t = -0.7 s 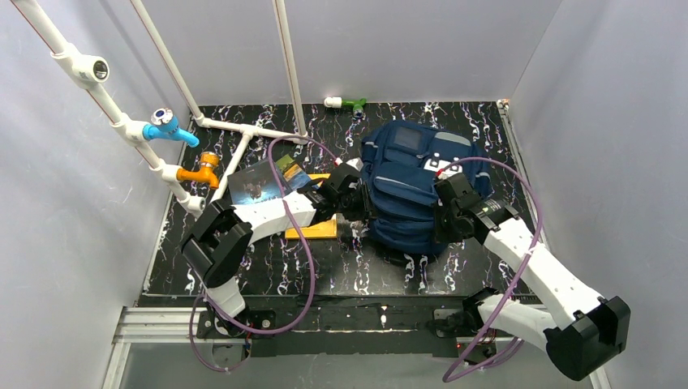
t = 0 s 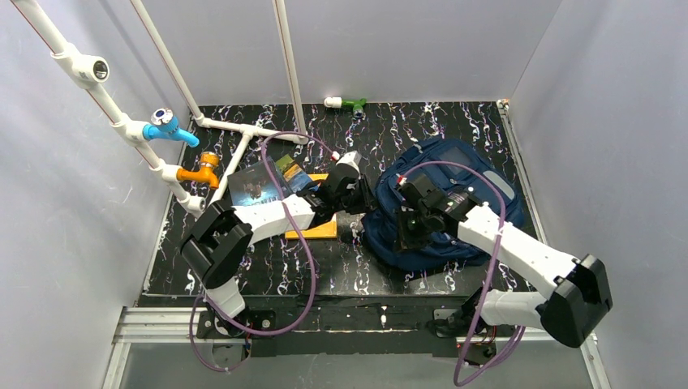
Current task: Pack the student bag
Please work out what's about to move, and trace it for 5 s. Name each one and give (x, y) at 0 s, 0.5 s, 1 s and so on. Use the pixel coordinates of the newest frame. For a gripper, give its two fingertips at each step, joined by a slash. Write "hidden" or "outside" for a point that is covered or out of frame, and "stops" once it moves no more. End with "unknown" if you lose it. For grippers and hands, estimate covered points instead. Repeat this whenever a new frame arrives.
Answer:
navy blue backpack: (440, 205) (433, 205) (433, 205) (434, 205) (430, 204) (424, 203) stops
robot's left gripper: (376, 205)/(378, 205) (367, 200)/(373, 200) (359, 210)/(373, 217) (372, 255)/(388, 268) (353, 239)/(375, 251) (351, 243)/(370, 255) (380, 232)/(388, 238) (374, 228)/(388, 236) (378, 234)/(391, 242) (381, 231)/(388, 235) (389, 232)/(390, 233)
robot's right gripper: (397, 250)/(397, 250) (386, 249)/(388, 249) (379, 239)/(389, 241) (394, 242)/(409, 241) (399, 257)/(419, 247) (401, 237)/(401, 236) (395, 241)/(395, 241) (400, 241)/(400, 241) (397, 236)/(397, 236) (397, 235)/(397, 235) (404, 233)/(404, 233)

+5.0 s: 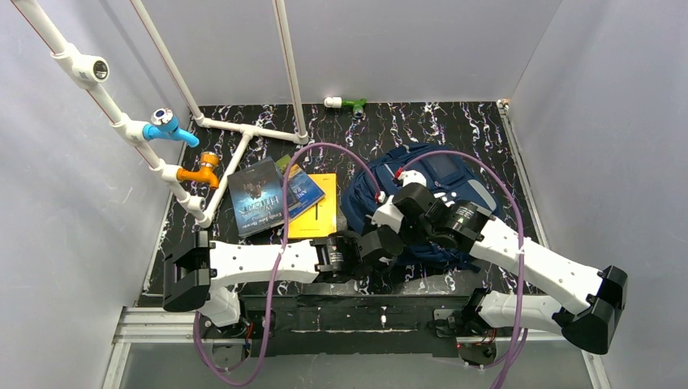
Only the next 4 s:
navy blue backpack: (420, 206) (425, 206) (429, 207) (431, 213) (431, 215) (433, 214) (435, 214) (435, 217) (435, 219)
robot's left gripper: (387, 233)/(388, 233) (384, 219)/(385, 220) (359, 202)/(360, 202) (373, 206)/(373, 206) (341, 215)/(358, 223) (326, 217)/(346, 227) (328, 231)/(351, 239) (349, 224)/(366, 231) (365, 226)/(379, 235)
robot's right gripper: (400, 234)/(400, 234) (407, 230)/(407, 230) (415, 236)/(415, 236) (418, 239)/(428, 235) (378, 241)/(396, 229) (375, 247)/(394, 231) (389, 238)/(389, 238) (399, 231)/(399, 230) (406, 228)/(406, 227)

